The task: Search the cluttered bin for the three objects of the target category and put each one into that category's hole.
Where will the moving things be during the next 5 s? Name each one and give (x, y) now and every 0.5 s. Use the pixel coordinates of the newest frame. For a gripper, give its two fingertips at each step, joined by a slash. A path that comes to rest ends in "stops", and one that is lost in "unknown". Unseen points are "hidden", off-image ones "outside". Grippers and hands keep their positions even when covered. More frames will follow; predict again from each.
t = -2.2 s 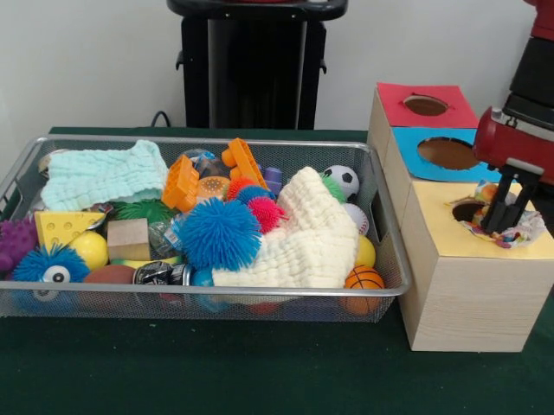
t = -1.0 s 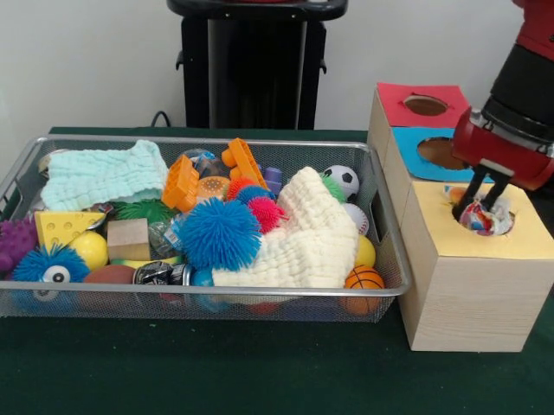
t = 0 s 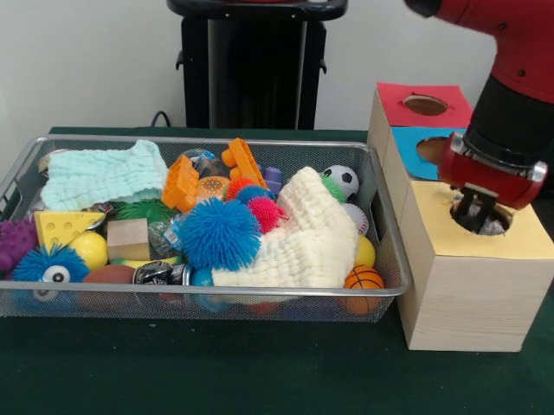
gripper: (452, 235)/(452, 235) (452, 274)/(452, 274) (459, 273)/(459, 273) (469, 263)/(469, 263) (476, 240)/(476, 240) (462, 217)/(462, 217) (454, 168)/(454, 168) (379, 151)/(379, 151) (323, 175)/(281, 166) (336, 189)/(294, 181) (350, 223)/(310, 215)

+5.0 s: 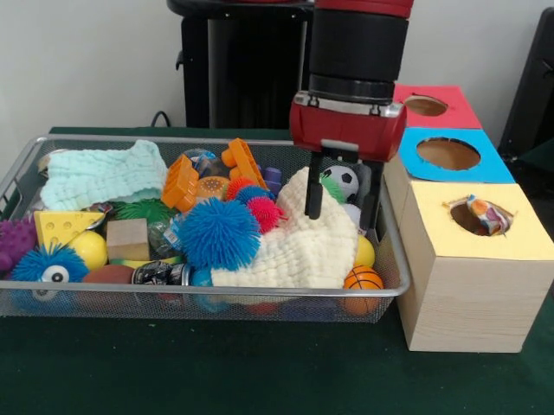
cream cloth: (299, 242) (299, 242) (299, 242) (299, 242) (299, 242) (300, 242) (301, 243) (301, 241) (305, 239) (310, 237) (303, 225)
blue spiky ball: (219, 234) (219, 234) (219, 234) (219, 234) (220, 234) (225, 231) (245, 224) (254, 226) (263, 225) (257, 223) (263, 215)
gripper: (352, 225)/(312, 217) (372, 229)/(335, 221) (356, 219)/(320, 209) (323, 218)/(288, 206) (276, 229)/(244, 217) (272, 240)/(243, 229) (293, 245)/(265, 236) (293, 255)/(272, 249) (299, 249)/(299, 249) (297, 215)/(297, 215) (292, 167)/(292, 167)

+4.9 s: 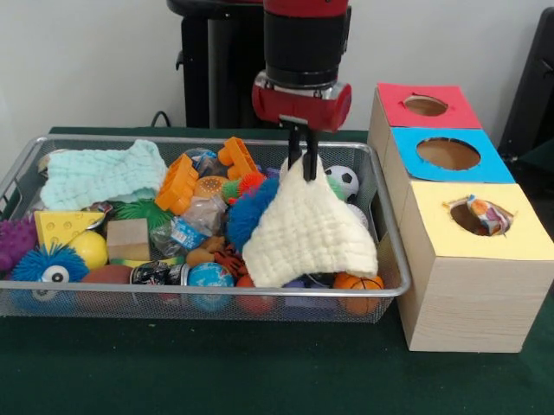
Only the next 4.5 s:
cream cloth: (308, 230) (282, 205) (263, 153) (252, 86) (244, 58) (237, 52) (237, 61) (255, 114) (288, 133) (309, 131)
blue spiky ball: (264, 215) (259, 212) (261, 174) (254, 115) (245, 92) (243, 94) (238, 98) (257, 148) (284, 158) (296, 150)
gripper: (295, 177)/(295, 177) (280, 152)/(280, 152) (266, 101)/(266, 101) (264, 19)/(264, 19) outside outside outside (258, 53)/(258, 53) (293, 75)/(293, 75) (319, 73)/(319, 73)

